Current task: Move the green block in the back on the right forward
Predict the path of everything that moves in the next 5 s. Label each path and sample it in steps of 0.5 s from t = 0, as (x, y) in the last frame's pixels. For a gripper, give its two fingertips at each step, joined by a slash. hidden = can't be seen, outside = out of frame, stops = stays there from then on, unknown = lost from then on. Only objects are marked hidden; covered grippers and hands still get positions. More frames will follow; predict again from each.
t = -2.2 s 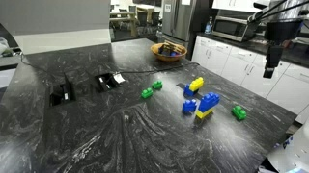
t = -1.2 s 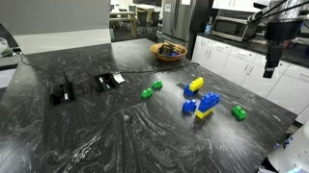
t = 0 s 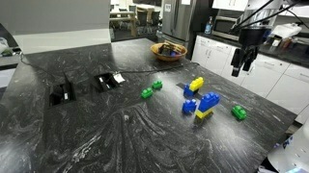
gripper: (245, 70)/(236, 75) (222, 63)/(208, 66) (222, 63)/(208, 66) (213, 58)/(199, 60) (184, 63)/(170, 65) (174, 67)/(161, 69) (174, 67)/(160, 69) (169, 75)/(154, 74) (166, 80)/(152, 78) (166, 81)/(153, 77) (163, 85)/(151, 81)

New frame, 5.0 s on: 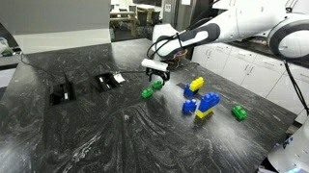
green block: (157, 85) (157, 85) (157, 85) (158, 85) (158, 85) (159, 86) (160, 87) (163, 100) (166, 117) (171, 123) (173, 125)
gripper: (163, 85)/(151, 81) (163, 85)/(151, 82) (163, 87)/(153, 83) (161, 86)/(156, 84) (159, 81)/(155, 79) (156, 74)/(151, 73) (161, 83)/(155, 82) (165, 100)/(159, 102) (168, 116)/(164, 120) (172, 122)/(171, 127) (173, 116)/(173, 124)

